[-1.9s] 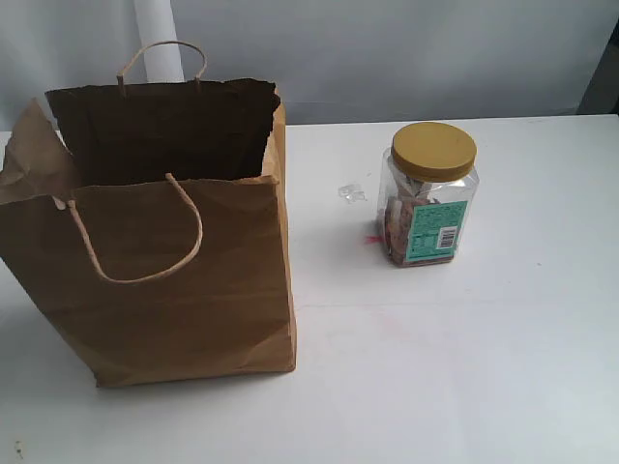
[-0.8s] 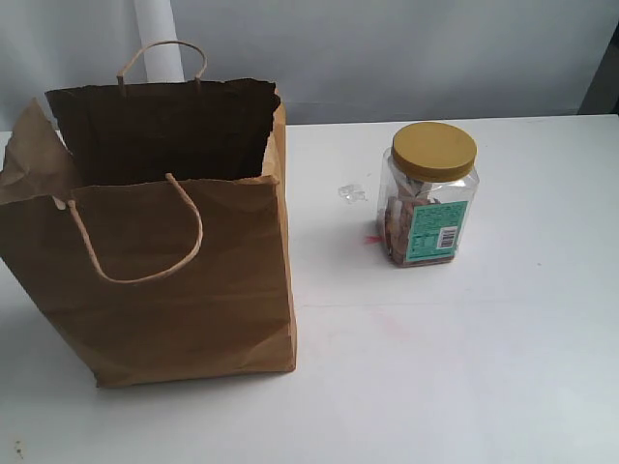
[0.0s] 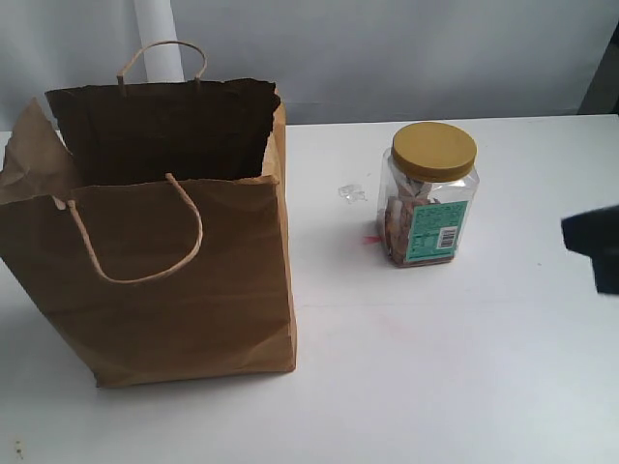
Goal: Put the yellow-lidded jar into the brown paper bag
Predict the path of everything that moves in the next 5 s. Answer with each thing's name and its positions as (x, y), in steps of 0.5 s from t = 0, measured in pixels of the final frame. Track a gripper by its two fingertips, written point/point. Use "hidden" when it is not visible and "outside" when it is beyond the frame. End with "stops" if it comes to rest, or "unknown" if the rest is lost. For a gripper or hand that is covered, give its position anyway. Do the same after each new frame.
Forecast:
yellow-lidded clear jar: (427, 195) (427, 195) (427, 195) (427, 195) (427, 195) (427, 195) (427, 196) (426, 196) (429, 165) (447, 67) (291, 2)
robot's right gripper: (577, 228)/(577, 228) (461, 47)/(461, 47) (445, 96)/(445, 96) (403, 104)/(485, 87) (396, 114)/(481, 101) (391, 141)/(473, 128) (385, 160)/(464, 148) (385, 165)/(462, 154) (388, 153)/(463, 143) (401, 2)/outside outside

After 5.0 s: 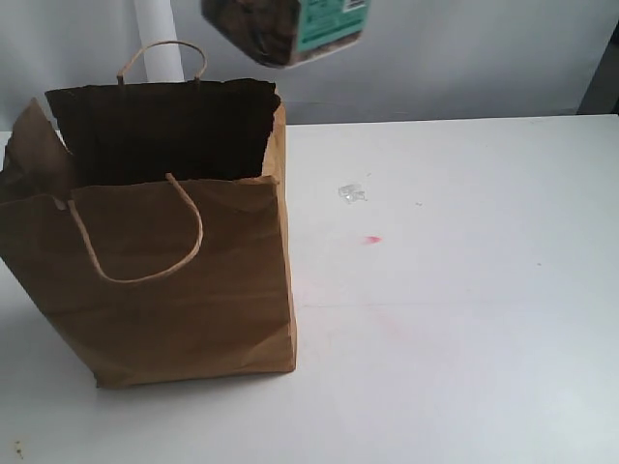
yellow-lidded clear jar: (291, 2) (148, 33) (141, 102) (158, 158) (167, 192) hidden hidden hidden hidden hidden hidden
robot's right gripper: outside outside outside (92, 96)/(194, 66) (115, 166)/(204, 131) (139, 224)/(218, 186) (142, 237)/(218, 199) (142, 238)/(218, 200) (147, 257)/(230, 213) (148, 258)/(231, 214) (158, 115)/(170, 111)

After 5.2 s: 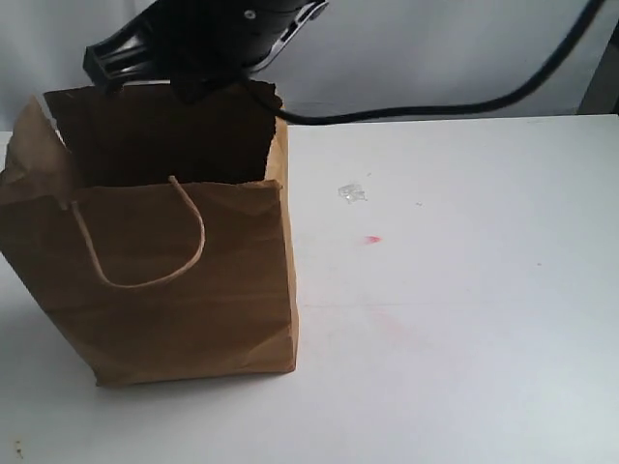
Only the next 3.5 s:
robot's right gripper: (181, 93)/(181, 93) outside (558, 248)/(558, 248) (605, 272)/(605, 272) outside outside outside outside

